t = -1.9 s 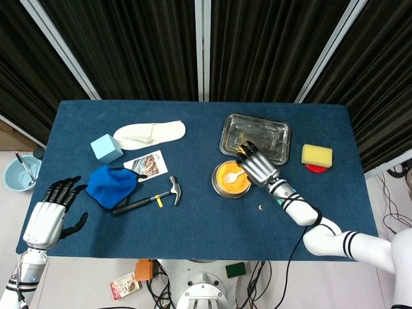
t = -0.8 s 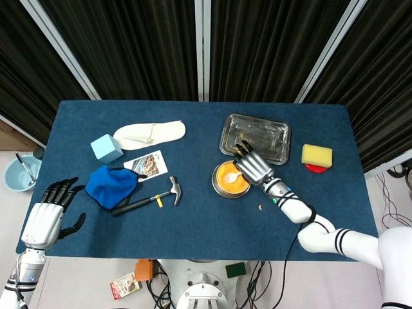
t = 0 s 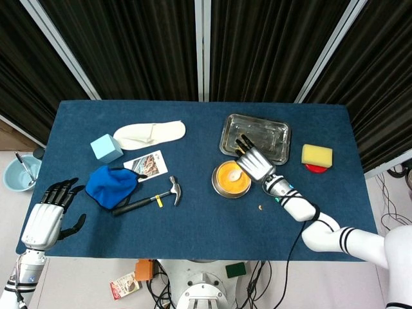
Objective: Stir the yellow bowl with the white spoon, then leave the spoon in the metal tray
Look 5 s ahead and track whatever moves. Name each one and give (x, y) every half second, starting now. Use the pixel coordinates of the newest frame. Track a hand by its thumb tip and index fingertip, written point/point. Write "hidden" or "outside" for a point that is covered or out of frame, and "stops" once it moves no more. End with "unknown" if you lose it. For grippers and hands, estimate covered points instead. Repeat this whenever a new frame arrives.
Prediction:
white spoon: (241, 171) (245, 155) (233, 158) (235, 165) (241, 169) (245, 163) (235, 155) (237, 155) (234, 161) (239, 165) (248, 164)
left robot hand: (84, 214)/(84, 187) (83, 216)/(82, 187) (81, 217)/(81, 189) (82, 218)/(82, 191) (84, 218)/(84, 191) (84, 218)/(84, 191) (82, 220)/(82, 192) (80, 221)/(79, 194) (80, 222)/(79, 194) (82, 221)/(82, 194) (84, 220)/(84, 192)
right robot hand: (244, 171)/(237, 158) (246, 161)/(238, 151) (238, 166)/(227, 158) (239, 171)/(229, 163) (244, 169)/(234, 158) (247, 164)/(235, 153) (239, 160)/(227, 149) (241, 156)/(230, 146) (237, 164)/(227, 154) (241, 168)/(233, 158) (250, 166)/(242, 155)

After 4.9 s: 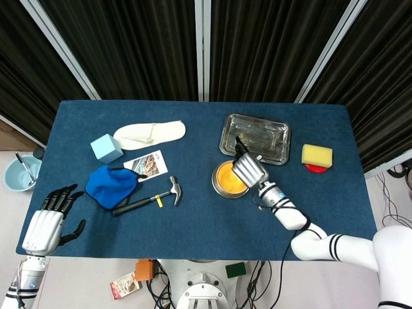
white spoon: (248, 164) (244, 164) (237, 160) (232, 157) (235, 159) (236, 160) (241, 159) (240, 157) (251, 148) (258, 142) (259, 142)
right robot hand: (250, 166)/(243, 156) (248, 165)/(238, 153) (241, 162)/(232, 150) (235, 160)/(227, 149) (239, 159)/(230, 150) (240, 160)/(233, 151) (244, 160)/(238, 149) (242, 159)/(238, 149) (255, 149)/(250, 136) (262, 141)/(261, 126) (256, 139)/(252, 123)

